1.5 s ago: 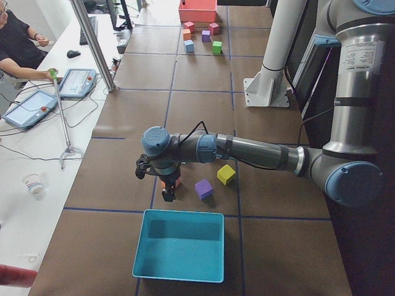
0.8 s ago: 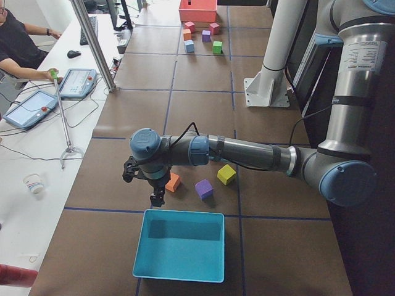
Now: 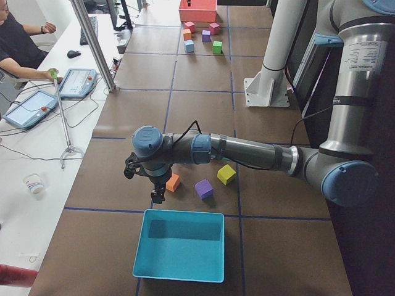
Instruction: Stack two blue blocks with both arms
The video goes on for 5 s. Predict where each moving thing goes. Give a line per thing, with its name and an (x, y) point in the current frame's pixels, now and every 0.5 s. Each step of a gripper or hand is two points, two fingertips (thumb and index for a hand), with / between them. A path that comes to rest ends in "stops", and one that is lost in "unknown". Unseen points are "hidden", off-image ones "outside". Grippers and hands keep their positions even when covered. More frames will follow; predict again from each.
light blue block: (189, 46) (189, 46) (189, 46) (189, 46) (189, 46) (189, 46) (189, 46) (188, 59) (186, 74) (186, 84) (189, 87)
hand on the left: (52, 25)/(54, 29) (40, 25)/(40, 24) (28, 26)/(26, 18) (16, 26)/(12, 13) (15, 26)/(10, 13) (14, 26)/(10, 13) (14, 26)/(10, 14) (14, 25)/(11, 15) (14, 24)/(12, 16) (13, 23)/(12, 16) (9, 22)/(9, 14)
robot's left gripper: (163, 200)/(169, 178) (163, 198)/(170, 177) (162, 197)/(169, 176) (162, 197)/(169, 176) (162, 197)/(169, 175) (162, 195)/(169, 174) (161, 194)/(168, 172) (161, 188)/(168, 167) (165, 185)/(172, 164) stops
robot's right gripper: (188, 7)/(187, 3) (186, 19)/(185, 15) (183, 32)/(182, 27) (186, 41)/(184, 36) (189, 46)/(186, 40) (191, 48)/(188, 43) (190, 48)/(187, 44) (184, 54)/(183, 51) (182, 76)/(184, 73) (187, 87)/(188, 83) (190, 90)/(190, 85)

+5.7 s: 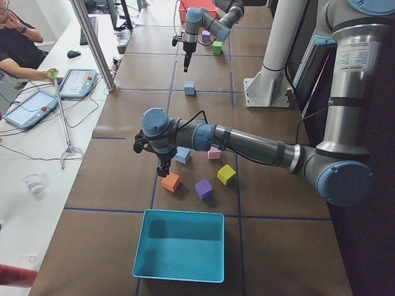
light blue block: (182, 155) (182, 155) (182, 155) (182, 155) (182, 155) (183, 155) (179, 126) (178, 101) (186, 84) (189, 79) (189, 80)
hand on the left: (6, 22)/(7, 12) (6, 22)/(7, 12) (16, 27)/(18, 22) (27, 32)/(29, 32) (37, 37)/(40, 42) (37, 38)/(41, 43) (21, 27)/(22, 26) (10, 21)/(10, 14) stops
robot's left gripper: (168, 168)/(176, 149) (170, 155)/(180, 141) (171, 157)/(180, 143) (175, 158)/(183, 145) (178, 160)/(186, 147) (182, 161)/(188, 152) (178, 143)/(182, 135) (179, 104)/(181, 98) (187, 85)/(188, 79) (191, 84)/(192, 79) (190, 85)/(191, 80)
robot's right gripper: (184, 65)/(186, 59) (182, 39)/(184, 34) (182, 38)/(183, 32) (182, 39)/(183, 34) (182, 40)/(183, 35) (182, 40)/(183, 35) (181, 38)/(182, 33) (180, 33)/(181, 28) (182, 30)/(183, 24) stops

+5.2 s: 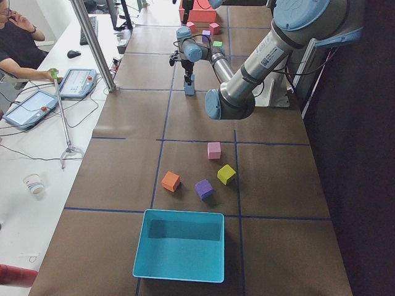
hand on the left: (12, 22)/(11, 12) (32, 26)/(33, 22) (42, 31)/(44, 30) (52, 36)/(53, 37) (57, 39)/(59, 42) (52, 36)/(53, 39) (31, 26)/(29, 29) (19, 20)/(17, 21) (14, 18)/(12, 17) (10, 16)/(8, 12) (14, 18)/(12, 15)
robot's left gripper: (190, 86)/(191, 80) (189, 85)/(191, 79) (189, 85)/(191, 79) (189, 85)/(191, 80) (189, 86)/(191, 81) (187, 79)/(190, 70) (177, 76)/(181, 64) (164, 117)/(171, 104) (150, 168)/(163, 153) (153, 188)/(164, 170) (161, 198)/(170, 179)
robot's right gripper: (183, 30)/(184, 24) (183, 30)/(185, 25) (183, 31)/(185, 25) (183, 31)/(185, 25) (183, 31)/(185, 25) (183, 32)/(184, 26) (179, 26)/(180, 22) (176, 11)/(177, 8) (180, 3)/outside outside (183, 2)/outside

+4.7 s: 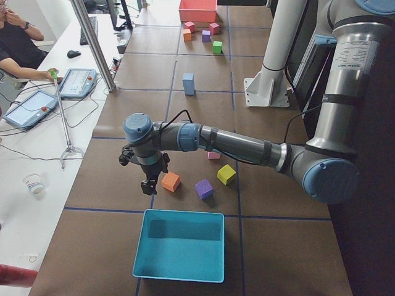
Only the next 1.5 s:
hand on the left: (7, 15)/(6, 10) (20, 21)/(18, 19) outside outside
robot's left gripper: (155, 193)/(166, 174) (167, 203)/(176, 183) stops

